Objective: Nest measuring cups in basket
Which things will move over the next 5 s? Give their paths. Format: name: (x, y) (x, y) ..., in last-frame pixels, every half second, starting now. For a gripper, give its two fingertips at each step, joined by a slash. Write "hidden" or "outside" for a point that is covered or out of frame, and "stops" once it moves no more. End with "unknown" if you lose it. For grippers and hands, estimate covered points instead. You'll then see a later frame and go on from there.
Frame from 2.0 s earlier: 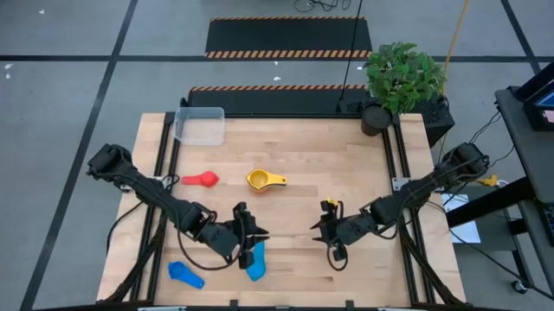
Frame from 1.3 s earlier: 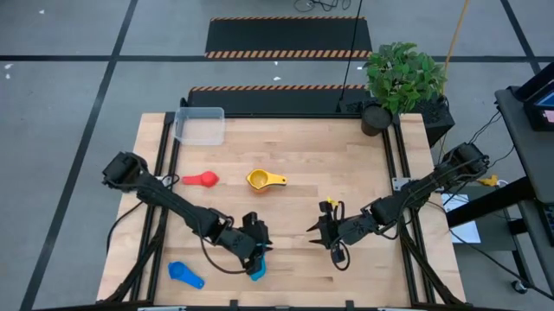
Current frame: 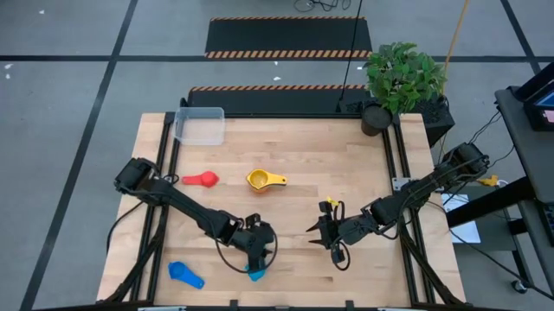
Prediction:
light blue measuring cup: (255, 263) (255, 264) (255, 264) (255, 264) (255, 266) (255, 268) (255, 270) (256, 273) (259, 273) (266, 270) (270, 268)
robot's left gripper: (270, 240)/(271, 251) (269, 238)/(271, 248) (260, 241)/(262, 251) (250, 232)/(254, 240) (249, 237)/(253, 245) (246, 245)/(249, 254) (246, 246)/(248, 254) (247, 250)/(247, 251) (250, 249)/(250, 249) (258, 246)/(258, 246) (259, 245)/(259, 245)
robot's right gripper: (308, 240)/(307, 231) (309, 240)/(307, 231) (309, 240)/(307, 231) (309, 240)/(307, 231) (309, 240)/(307, 231) (309, 240)/(307, 231) (309, 240)/(307, 231) (309, 240)/(307, 231) (309, 240)/(307, 231) (293, 239)/(294, 228) (271, 254)/(273, 241)

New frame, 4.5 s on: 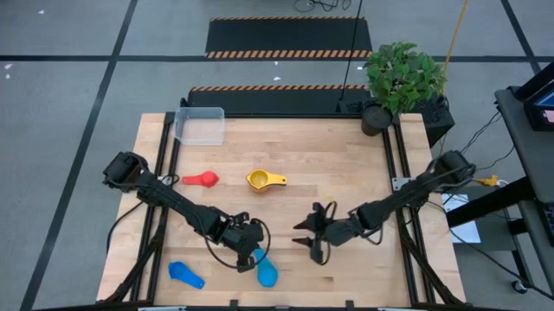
light blue measuring cup: (266, 270) (270, 268) (274, 267) (279, 268) (286, 263) (305, 263) (325, 263) (343, 264) (359, 270) (375, 276) (377, 280)
robot's left gripper: (258, 246)/(258, 246) (259, 245)/(259, 245) (266, 243)/(266, 243) (269, 243)/(269, 243) (281, 242)/(281, 245) (280, 226)/(281, 237) (279, 228)/(280, 240) (283, 231)/(283, 243) (289, 231)/(290, 245) (324, 259)/(323, 272) (338, 261)/(340, 275)
robot's right gripper: (293, 239)/(294, 228) (271, 254)/(273, 241) (270, 251)/(271, 238) (269, 248)/(270, 238) (271, 246)/(271, 246) (291, 239)/(291, 239) (316, 253)/(316, 253) (345, 248)/(345, 248) (364, 242)/(364, 242) (407, 273)/(407, 273) (411, 282)/(411, 282)

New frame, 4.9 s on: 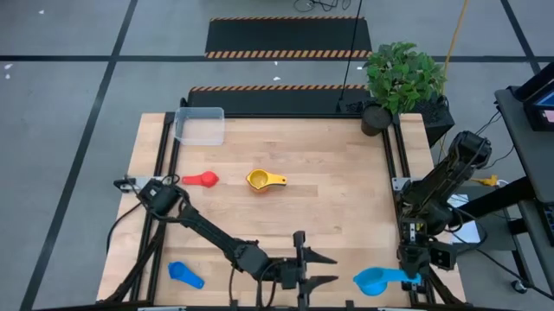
light blue measuring cup: (380, 280) (365, 282) (364, 279) (364, 279) (363, 278) (364, 277) (364, 276) (354, 269) (333, 258) (321, 251) (324, 233)
robot's left gripper: (336, 263)/(337, 278) (340, 263)/(342, 278) (339, 266)/(341, 278) (340, 278)/(340, 279) (341, 274)/(341, 280) (341, 268)/(342, 279) (342, 273)/(343, 274) (334, 272)/(334, 272) (302, 254)/(302, 254) (295, 263)/(295, 263) (307, 236)/(307, 237)
robot's right gripper: (415, 280)/(415, 280) (397, 286)/(397, 286) (396, 285)/(396, 285) (394, 282)/(394, 282) (393, 281)/(393, 281) (393, 281)/(393, 281) (392, 281)/(392, 281) (386, 272)/(386, 263) (351, 231)/(361, 208) (348, 243)/(357, 220) (366, 254)/(374, 230)

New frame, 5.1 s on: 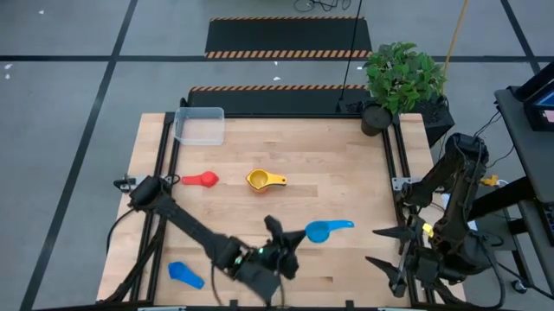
light blue measuring cup: (325, 229) (315, 212) (286, 205) (276, 214) (280, 220) (282, 223) (283, 225) (283, 225) (280, 220) (276, 211) (272, 200)
robot's left gripper: (306, 231)/(306, 231) (300, 214)/(300, 214) (270, 207)/(270, 207) (259, 215)/(259, 215) (262, 221)/(262, 222) (265, 223)/(265, 223) (265, 224)/(265, 224) (265, 224)/(265, 224) (262, 216)/(264, 224) (247, 201)/(250, 210) (243, 185)/(247, 194)
robot's right gripper: (368, 256)/(376, 232) (352, 251)/(359, 227) (325, 261)/(323, 236) (308, 231)/(311, 209) (305, 225)/(308, 208) (305, 223)/(306, 213) (305, 224)/(305, 219) (305, 223)/(305, 221) (304, 219)/(304, 219) (299, 202)/(299, 202) (290, 191)/(290, 191)

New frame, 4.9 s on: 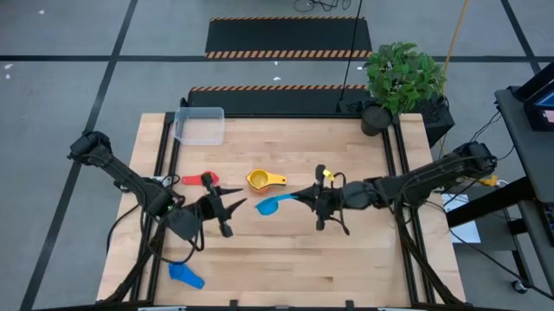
light blue measuring cup: (272, 204) (271, 185) (266, 172) (262, 168) (262, 172) (262, 175) stops
robot's left gripper: (244, 189)/(247, 198) (238, 170)/(242, 178) (238, 158)/(243, 165) stops
robot's right gripper: (291, 194)/(291, 194) (290, 182)/(290, 182) (282, 165)/(282, 165) (276, 165)/(276, 165) (276, 168)/(276, 168) (277, 168)/(277, 168) (277, 169)/(277, 168) (277, 173)/(277, 168) (277, 175)/(277, 167) stops

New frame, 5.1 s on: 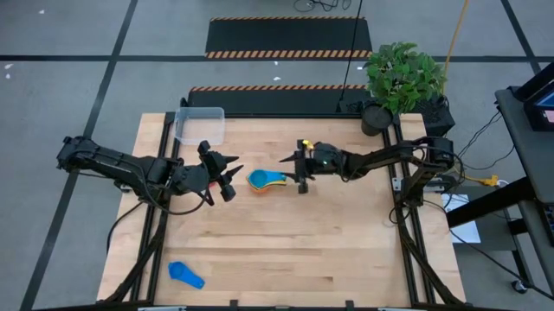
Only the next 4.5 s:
robot's left gripper: (239, 157)/(243, 165) (239, 157)/(243, 165) (239, 157)/(244, 165) (239, 157)/(243, 165) (239, 157)/(243, 165) (239, 157)/(243, 165) (239, 157)/(243, 165) (227, 161)/(231, 168) (216, 162)/(221, 168) (204, 173)/(208, 180)
robot's right gripper: (279, 172)/(279, 162) (275, 179)/(275, 163) (276, 186)/(276, 166) (275, 188)/(275, 169) (274, 185)/(274, 173) (275, 181)/(274, 175) (274, 186)/(274, 176) (274, 184)/(275, 170) (286, 179)/(286, 164) (302, 177)/(301, 161)

